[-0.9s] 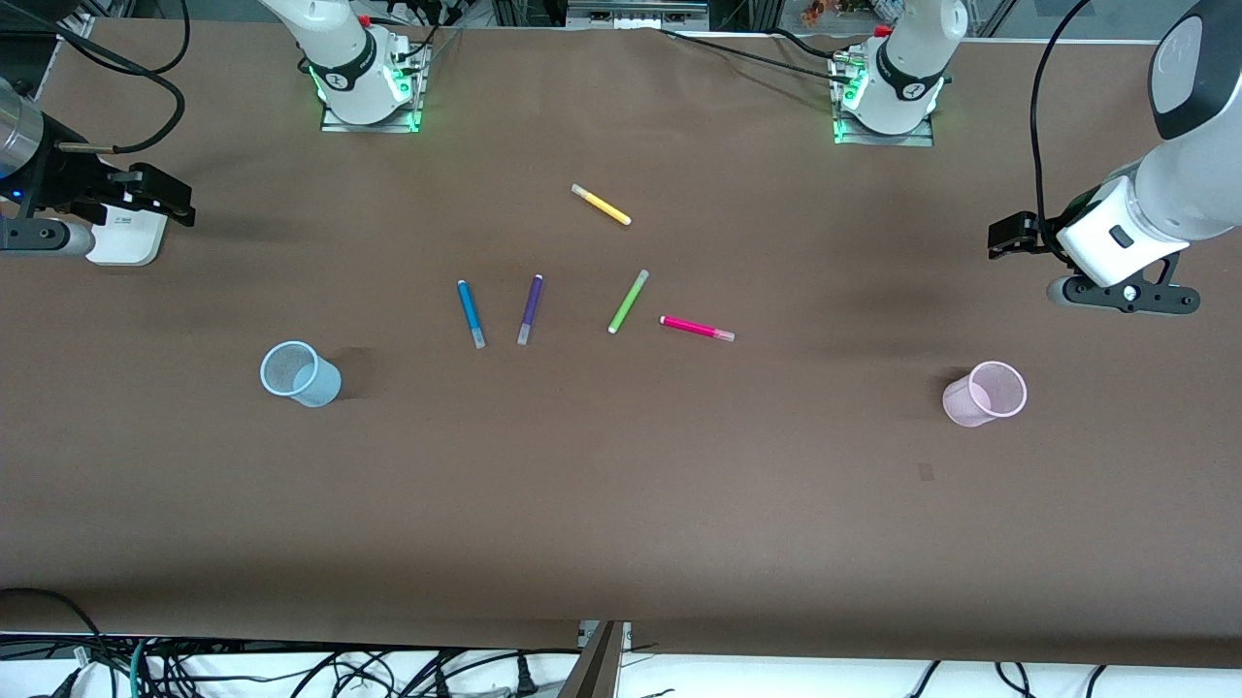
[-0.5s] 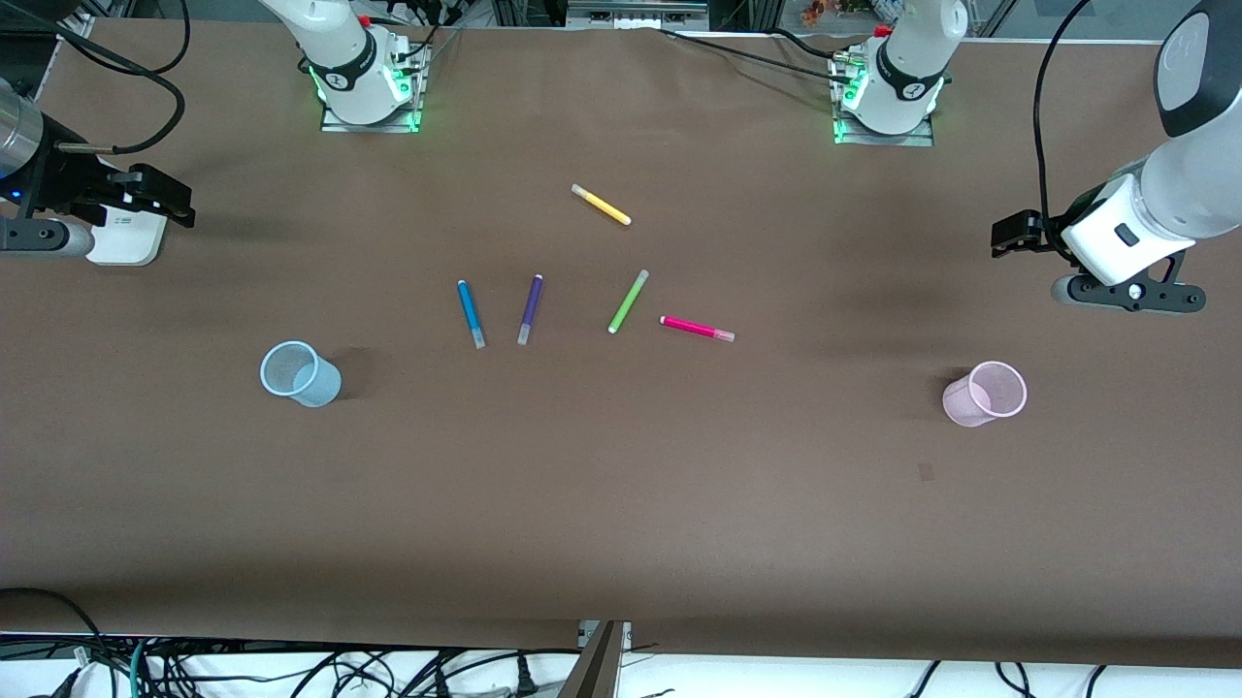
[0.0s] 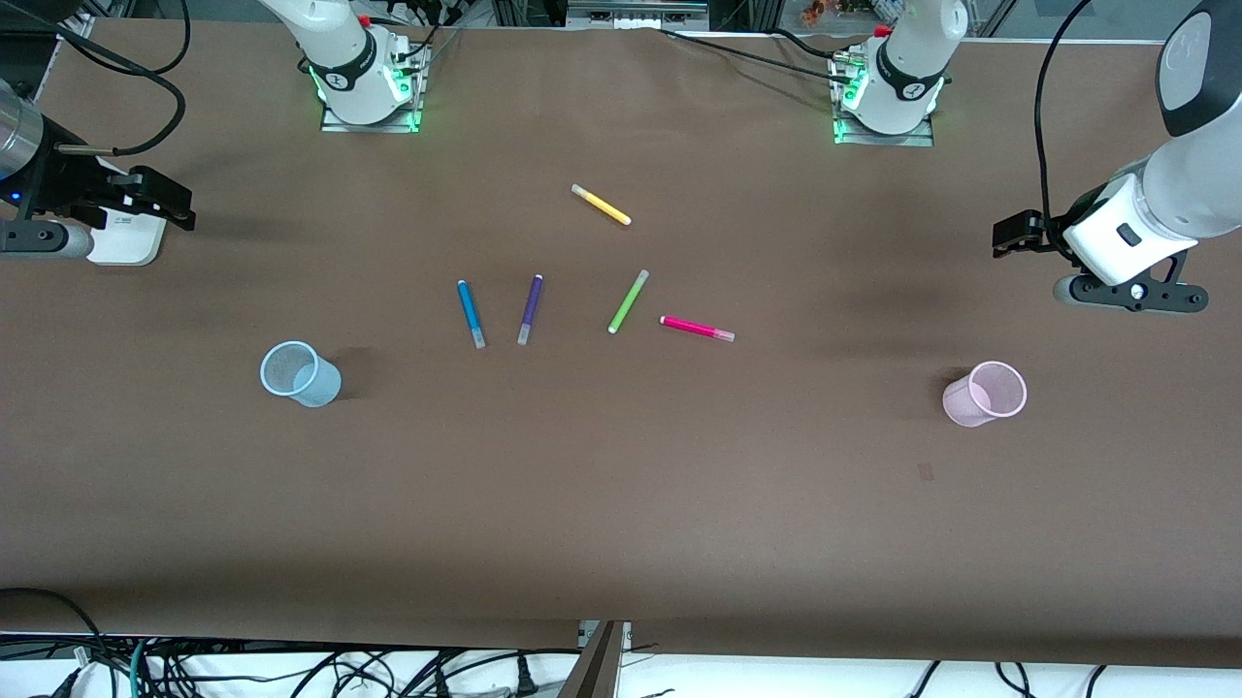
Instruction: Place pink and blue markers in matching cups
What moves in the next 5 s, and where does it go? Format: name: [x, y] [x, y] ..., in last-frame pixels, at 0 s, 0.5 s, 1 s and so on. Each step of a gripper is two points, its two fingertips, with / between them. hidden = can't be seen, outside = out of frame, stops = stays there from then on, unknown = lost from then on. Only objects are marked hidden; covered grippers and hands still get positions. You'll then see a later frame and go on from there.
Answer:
blue marker: [470, 314] [470, 314] [470, 314] [470, 314] [470, 314] hidden hidden hidden hidden hidden [307, 378]
pink marker: [697, 328] [697, 328] [697, 328] [697, 328] [697, 328] [697, 328] [697, 328] [697, 328] [697, 328] [716, 339] [768, 349]
robot's left gripper: [997, 251]/[1069, 258] [998, 251]/[1070, 260] [974, 250]/[1041, 244] [871, 255]/[929, 223] [753, 305]/[791, 260] [698, 328]/[725, 284] [686, 346]/[708, 302] [683, 344]/[705, 303] [689, 339]/[703, 315] [714, 352]/[718, 344] [769, 358]/[772, 348]
robot's right gripper: [107, 222]/[188, 223] [178, 257]/[255, 251] [313, 316]/[378, 301] [395, 351]/[452, 338] [431, 352]/[482, 338] [451, 342]/[500, 328] [461, 342]/[495, 333] [474, 345]/[482, 343] [434, 366]/[444, 361] [367, 384]/[374, 375] [332, 379]/[335, 368]

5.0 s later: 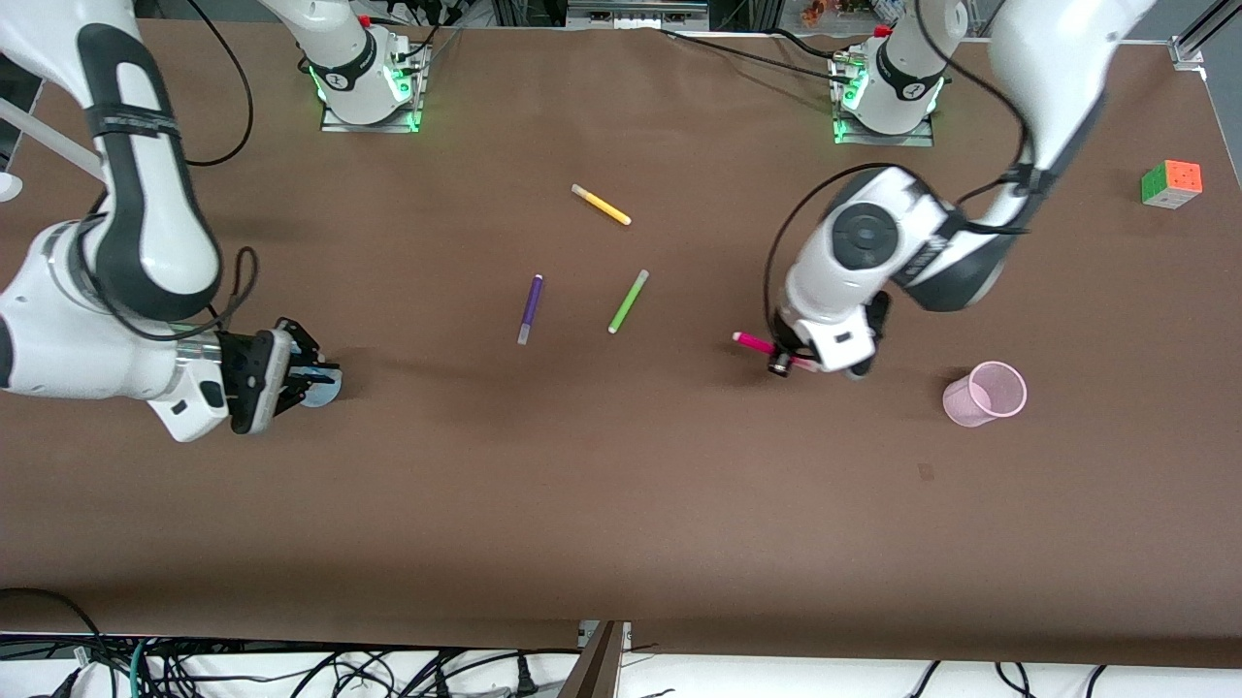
pink marker: [770, 349] [866, 356] [955, 357] [979, 360] [983, 372] [980, 387] stops
robot's left gripper: [772, 358]/[776, 349] [872, 368]/[876, 358] [953, 368]/[956, 358] [978, 370]/[980, 361] [984, 368]/[985, 361] [984, 375]/[987, 354] [1000, 375]/[1004, 353] [981, 356]/[1005, 334] [899, 291]/[963, 262] [876, 267]/[946, 242] [879, 269]/[951, 247]
robot's right gripper: [330, 378]/[333, 368] [322, 378]/[323, 367] [312, 373]/[312, 363] [304, 370]/[304, 355] [289, 395]/[299, 342] [279, 394]/[317, 358] [238, 335]/[299, 328] [188, 258]/[257, 264] [131, 202]/[204, 212] [122, 189]/[196, 199] [119, 197]/[194, 205]

